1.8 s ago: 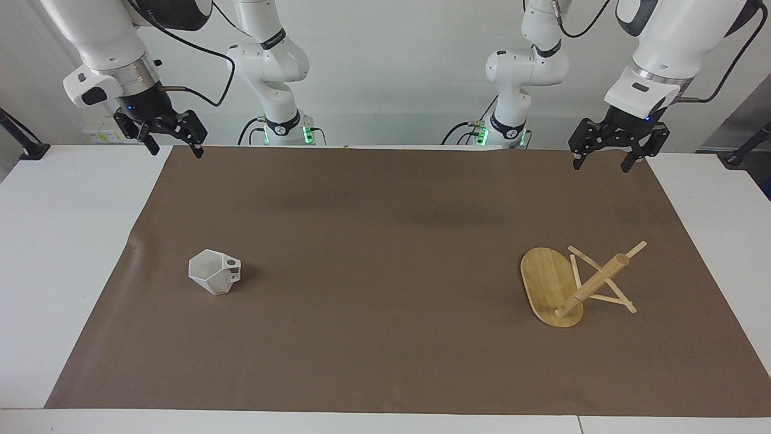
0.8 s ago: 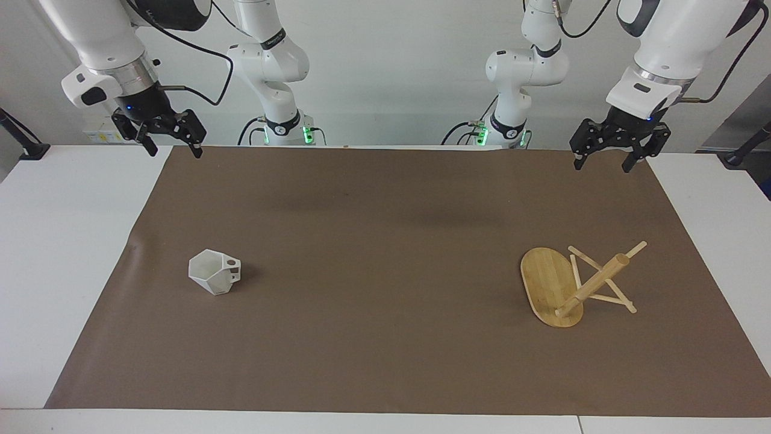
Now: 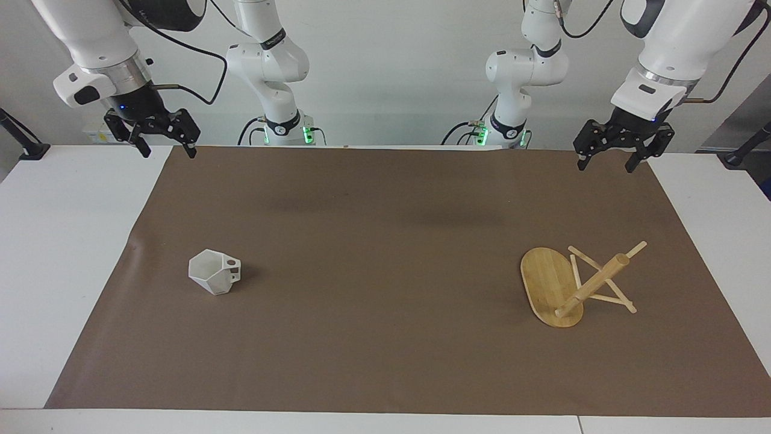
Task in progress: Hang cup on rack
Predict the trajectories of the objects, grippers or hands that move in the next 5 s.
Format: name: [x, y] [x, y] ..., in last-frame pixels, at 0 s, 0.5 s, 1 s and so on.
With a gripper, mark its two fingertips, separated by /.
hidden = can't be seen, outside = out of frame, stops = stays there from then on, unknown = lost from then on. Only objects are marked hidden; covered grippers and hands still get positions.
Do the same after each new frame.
white hexagonal cup: [214, 271] [214, 271] [214, 271] [214, 271] [214, 271] [214, 271] [214, 271] [215, 273] [216, 268] [214, 257] [211, 238]
robot's right gripper: [149, 155]/[192, 155] [144, 185]/[187, 184] [152, 227]/[193, 224] [158, 258]/[198, 255] [166, 272]/[205, 269] [170, 275]/[208, 272] [183, 278]/[204, 275] [194, 277]/[196, 277] [195, 276]/[197, 276] [192, 262]/[193, 261] [186, 243]/[188, 242]

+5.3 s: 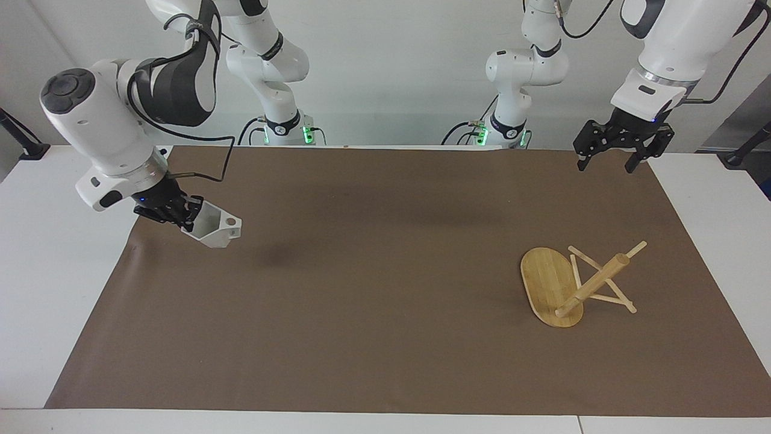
white hexagonal cup: [212, 224] [278, 212] [353, 184] [415, 161] [469, 157] [494, 164] [505, 164] [510, 163] stops
robot's left gripper: [583, 167]/[628, 168] [583, 167]/[628, 168] [584, 167]/[628, 168] [591, 167]/[635, 168] [566, 174]/[608, 183] [552, 165]/[588, 190] [556, 165]/[583, 194] [541, 171]/[561, 202] [526, 167]/[544, 200] [523, 166]/[540, 198] [517, 163]/[535, 196]
robot's right gripper: [189, 229]/[191, 229] [255, 219]/[257, 219] [329, 197]/[331, 196] [396, 172]/[397, 171] [440, 164]/[442, 164] [471, 173]/[472, 172] [477, 170]/[479, 169] [483, 171]/[484, 170] [483, 171]/[484, 170] [482, 172]/[483, 171] [489, 169]/[490, 168]

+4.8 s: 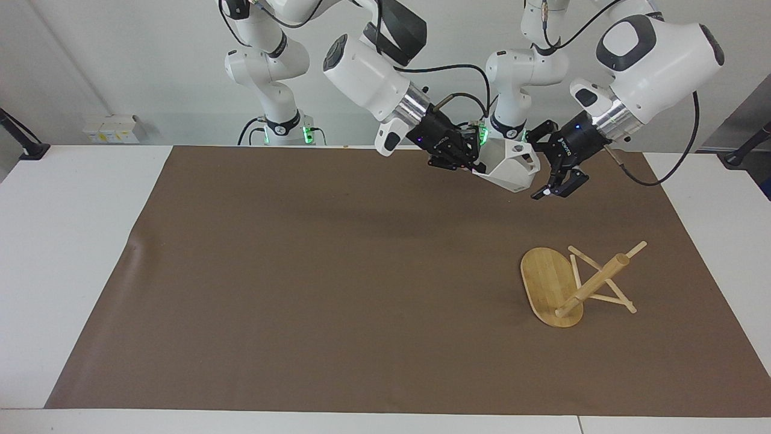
white hexagonal cup: [508, 165] [517, 159] [514, 162] [517, 158] [519, 153] [522, 151] [522, 150] [526, 148] [528, 148] [530, 159] [524, 187]
robot's left gripper: [518, 163]/[535, 196] [514, 164]/[530, 197] [509, 162]/[526, 195] [509, 156]/[525, 190] [513, 153]/[527, 186] [516, 154]/[527, 181] [517, 153]/[528, 179] [522, 152]/[534, 178] [523, 150]/[535, 176] [528, 159]/[542, 185] [520, 189]/[541, 212]
robot's right gripper: [482, 172]/[484, 172] [491, 169]/[493, 168] [489, 171]/[491, 170] [491, 168]/[492, 167] [494, 165]/[495, 164] [496, 163]/[497, 162] [497, 162]/[498, 161] [489, 168]/[501, 160] [472, 173]/[502, 154] [430, 204]/[461, 180] [377, 215]/[408, 191]

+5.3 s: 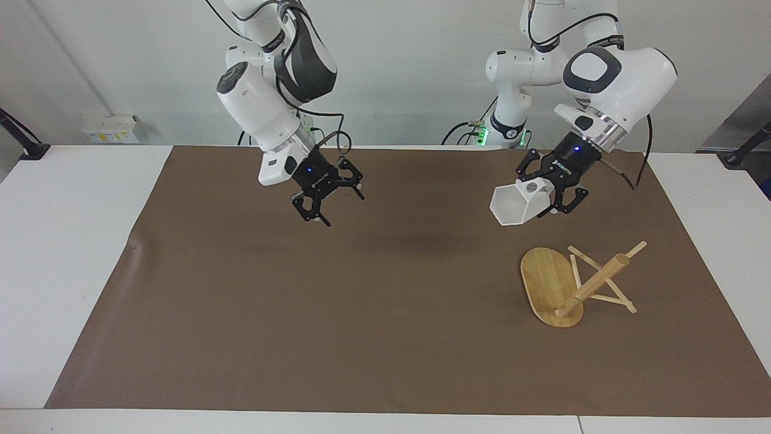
white hexagonal cup: [520, 203] [526, 214] [524, 227] [529, 242] [534, 248] [544, 257] [560, 262] [563, 264] [564, 266] [571, 268] [574, 270]
robot's left gripper: [516, 198]/[540, 218] [515, 209]/[543, 225] [517, 221]/[547, 234] [513, 239]/[543, 249] [516, 241]/[545, 251] [524, 250]/[552, 259] [538, 255]/[566, 263] [539, 257]/[567, 265] [540, 260]/[568, 267] [547, 261]/[574, 268] [547, 260]/[579, 267]
robot's right gripper: [329, 224]/[360, 199] [245, 226]/[279, 206] [200, 207]/[239, 199] [179, 181]/[220, 180] [171, 181]/[211, 181] [166, 181]/[206, 182] [167, 180]/[205, 182] [163, 179]/[202, 182] [148, 173]/[189, 175] [137, 168]/[179, 172] [137, 168]/[179, 172]

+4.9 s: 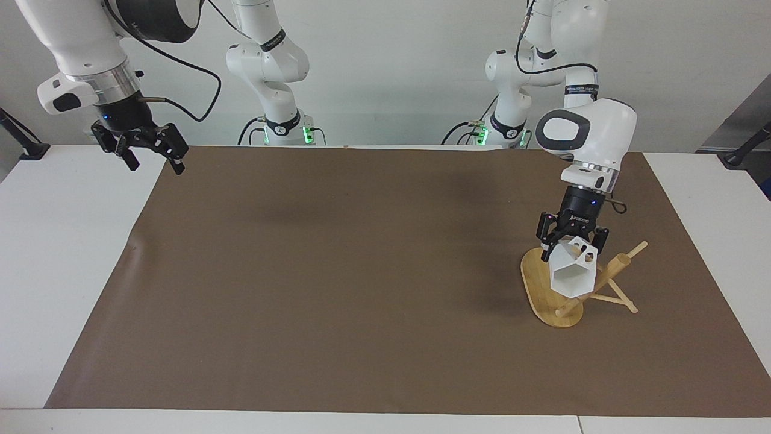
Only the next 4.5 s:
robot's left gripper: [548, 261]/[576, 268] [548, 257]/[585, 266] [561, 250]/[599, 260] [569, 242]/[610, 256] [585, 204]/[627, 211] [560, 168]/[601, 169] [565, 139]/[608, 140] [565, 137]/[609, 139] [578, 138]/[621, 138] [592, 138]/[634, 138]

